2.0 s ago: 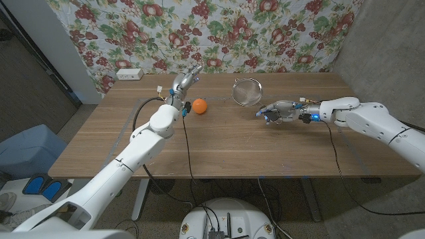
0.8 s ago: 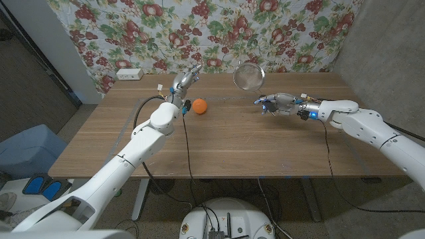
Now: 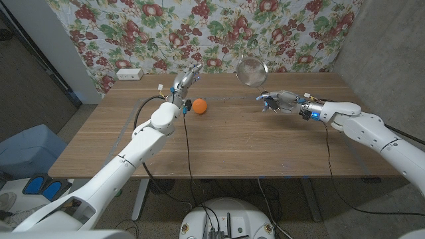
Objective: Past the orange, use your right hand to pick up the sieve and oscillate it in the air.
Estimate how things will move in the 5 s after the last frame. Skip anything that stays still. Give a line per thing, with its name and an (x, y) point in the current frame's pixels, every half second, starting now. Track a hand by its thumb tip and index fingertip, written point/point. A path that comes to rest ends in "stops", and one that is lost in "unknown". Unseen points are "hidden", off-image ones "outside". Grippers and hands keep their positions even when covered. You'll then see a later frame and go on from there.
metal sieve with black handle: (258, 81) (255, 87) (253, 95) (252, 99) (252, 97) (253, 90) (255, 80) (256, 76) (254, 80) (251, 92) (250, 100)
right robot hand: (262, 94)/(257, 99) (261, 97)/(256, 103) (259, 103)/(255, 109) (258, 106)/(254, 113) (258, 104)/(255, 110) (259, 99)/(255, 105) (260, 92)/(255, 97) (261, 89)/(256, 94) (260, 92)/(255, 97) (258, 101)/(254, 107) (258, 107)/(255, 114)

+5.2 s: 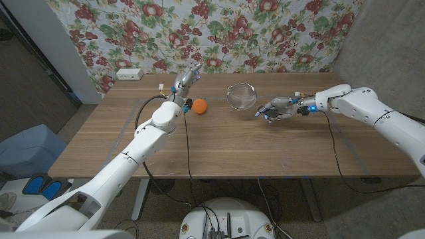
metal sieve with black handle: (250, 102) (250, 100) (252, 91) (254, 81) (256, 72) (252, 82) (251, 95) (252, 100) (251, 96) (252, 84) (254, 76)
right robot hand: (258, 108)/(256, 116) (258, 107)/(256, 114) (259, 99)/(256, 106) (261, 92)/(256, 97) (262, 84)/(256, 88) (259, 92)/(255, 97) (258, 102)/(255, 108) (259, 106)/(256, 114) (258, 103)/(255, 109) (259, 94)/(254, 99) (261, 87)/(255, 91)

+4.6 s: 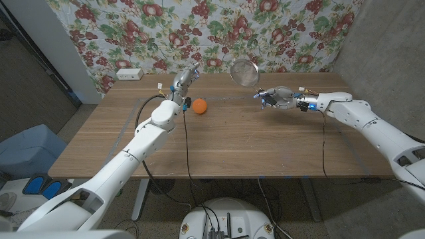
metal sieve with black handle: (252, 82) (254, 74) (251, 85) (249, 95) (250, 102) (250, 98) (248, 88) (250, 77) (252, 73) (255, 72) (253, 79)
right robot hand: (259, 92)/(254, 97) (261, 86)/(256, 90) (259, 93)/(254, 99) (257, 101)/(254, 108) (258, 106)/(256, 114) (258, 104)/(255, 111) (257, 96)/(252, 103) (258, 87)/(253, 92) (259, 84)/(254, 89) (260, 83)/(255, 87) (259, 89)/(254, 94)

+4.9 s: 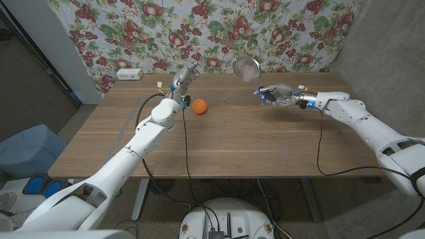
metal sieve with black handle: (254, 78) (251, 87) (249, 95) (249, 102) (249, 109) (252, 111) (256, 110) (255, 113) (254, 116) stops
right robot hand: (260, 88)/(254, 93) (258, 96)/(254, 102) (256, 102)/(254, 109) (257, 107)/(255, 115) (259, 112)/(257, 120) (260, 115)/(258, 123) (261, 118)/(258, 126) (260, 113)/(259, 126) (261, 106)/(260, 121) (265, 97)/(260, 108) (268, 88)/(260, 96)

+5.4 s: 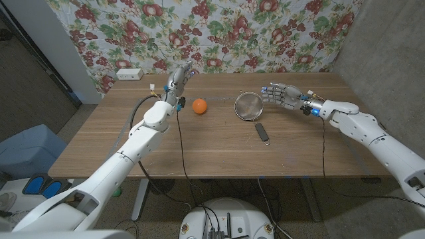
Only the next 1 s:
left robot hand: (180, 62)/(191, 62) (177, 65)/(187, 64) (174, 68)/(185, 69)
right robot hand: (270, 83)/(262, 88) (273, 76)/(266, 78) (282, 67)/(278, 68)

